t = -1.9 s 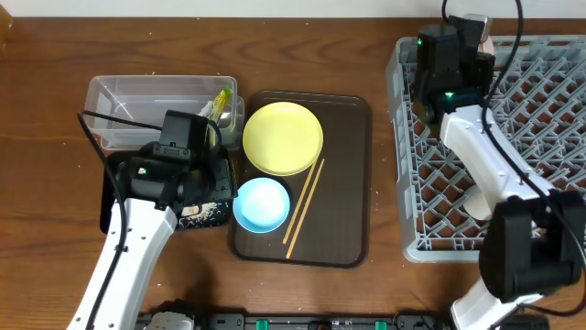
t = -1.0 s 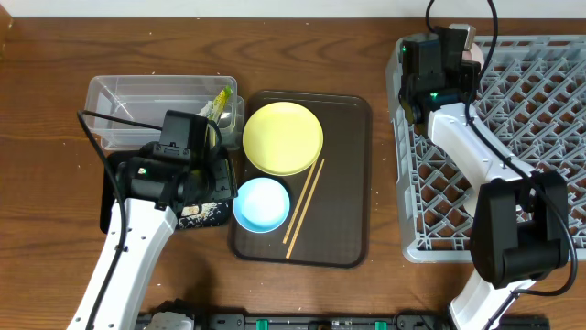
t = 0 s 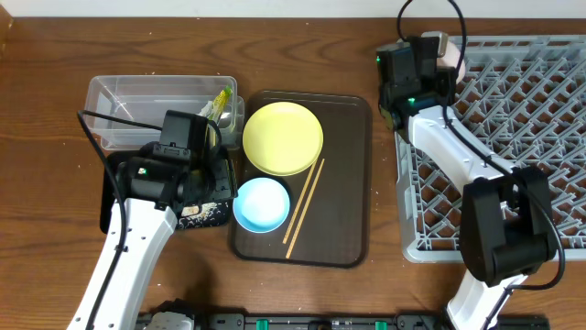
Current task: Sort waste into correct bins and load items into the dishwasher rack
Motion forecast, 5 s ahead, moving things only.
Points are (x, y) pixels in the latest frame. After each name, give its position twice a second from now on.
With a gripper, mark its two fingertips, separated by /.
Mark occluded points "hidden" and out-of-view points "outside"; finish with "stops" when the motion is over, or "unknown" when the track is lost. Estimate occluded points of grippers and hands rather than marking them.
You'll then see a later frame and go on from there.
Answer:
pink bowl: (446, 66) hidden hidden hidden (427, 103) stops
light blue bowl: (261, 204) (261, 204) (262, 205) (263, 205) (265, 206) (282, 187) (367, 98) (481, 34) (516, 51) (517, 57) (509, 60)
robot's left gripper: (213, 183)/(241, 179) (213, 184)/(241, 180) (201, 192)/(234, 186) (154, 206)/(189, 183) stops
robot's right gripper: (453, 75)/(453, 75) (436, 99)/(441, 99) (397, 101)/(421, 100) (306, 168)/(324, 162) (287, 202)/(294, 200) (295, 191)/(295, 191) (407, 84)/(407, 84) (533, 39)/(533, 39) (546, 60)/(546, 60) (539, 68)/(539, 68) (524, 67)/(524, 67)

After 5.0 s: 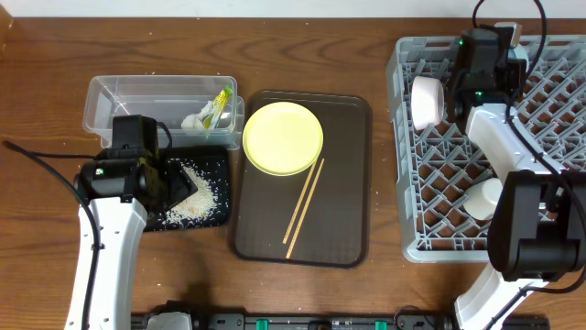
light blue bowl: (509, 60) (511, 58) (509, 58) (499, 65) (484, 78) (468, 87) stops
wooden chopstick: (305, 208) (305, 208) (305, 208) (305, 208) (305, 208) (305, 208) (305, 208) (305, 208) (305, 208) (314, 211) (327, 211)
robot's right gripper: (524, 67)/(524, 67) (528, 58)/(528, 58) (527, 57)/(527, 57) (510, 65)/(510, 65) (484, 111)/(488, 111) (460, 90)/(494, 95) (359, 143)/(386, 140) (307, 193)/(332, 191) (306, 205)/(330, 206) (315, 205)/(327, 206) (328, 205)/(328, 205)

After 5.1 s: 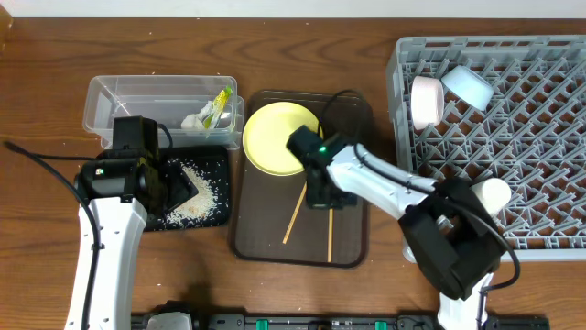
wooden chopstick: (331, 210) (385, 177) (428, 175) (415, 182) hidden hidden hidden hidden hidden hidden hidden
wooden chopstick: (301, 199) (301, 199) (301, 199) (301, 199) (301, 199) (301, 199) (310, 196) (331, 189) (394, 156) (424, 167) (417, 181)
robot's right gripper: (333, 202)/(333, 202) (385, 167)/(385, 167) (425, 165)/(425, 165) (415, 164)/(426, 163) (386, 130)/(402, 127) (307, 178)/(324, 175) (299, 203)/(310, 201) (334, 194)/(334, 194) (408, 158)/(408, 158) (427, 168)/(428, 168) (420, 170)/(430, 169)

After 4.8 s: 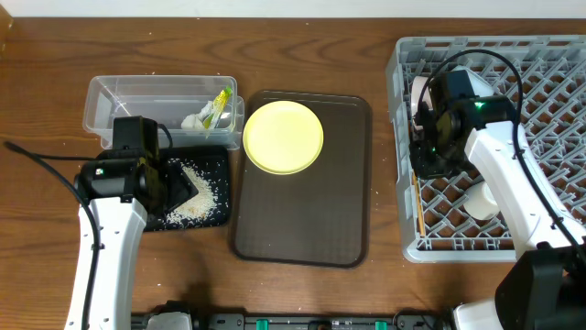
yellow plate: (283, 138) (283, 138) (283, 138) (283, 138) (291, 141) (305, 156) (375, 107) (490, 107) (488, 125) (483, 139) (463, 143)
robot's right gripper: (421, 171)/(430, 171) (418, 166)/(429, 165) (364, 109)/(382, 106) (313, 132)/(331, 128) (327, 146)/(331, 146) (345, 149)/(345, 149) (429, 102)/(429, 102) (556, 101)/(556, 101) (555, 113)/(555, 113) (522, 120)/(529, 118) (470, 127)/(501, 127)

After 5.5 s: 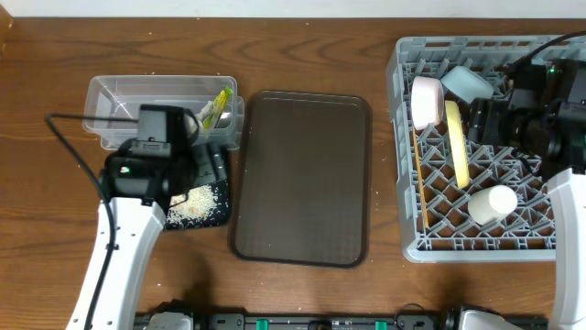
robot's left gripper: (191, 166)/(230, 157) (193, 203)/(233, 198) (178, 210)/(226, 209) (169, 220)/(220, 222) (169, 220)/(220, 222) (169, 220)/(220, 222) (169, 220)/(220, 223) (169, 220)/(220, 223) (169, 220)/(220, 223) (169, 220)/(220, 223) (181, 203)/(227, 207)
robot's right gripper: (460, 115)/(497, 118) (447, 150)/(493, 157) (448, 181)/(500, 186) (444, 211)/(496, 215) (443, 215)/(494, 221) (432, 197)/(485, 190) (419, 188)/(472, 177) (421, 191)/(472, 184) stops

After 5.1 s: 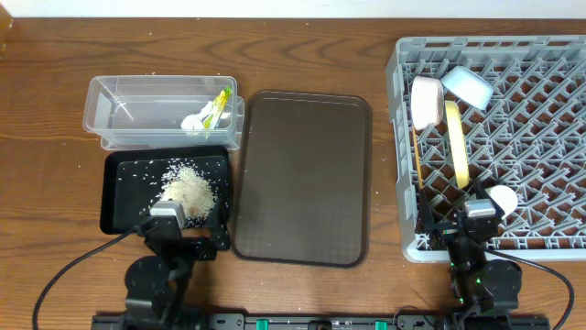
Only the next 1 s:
robot's left gripper: (182, 197)/(229, 202) (187, 185)/(233, 192) (186, 186)/(232, 192)

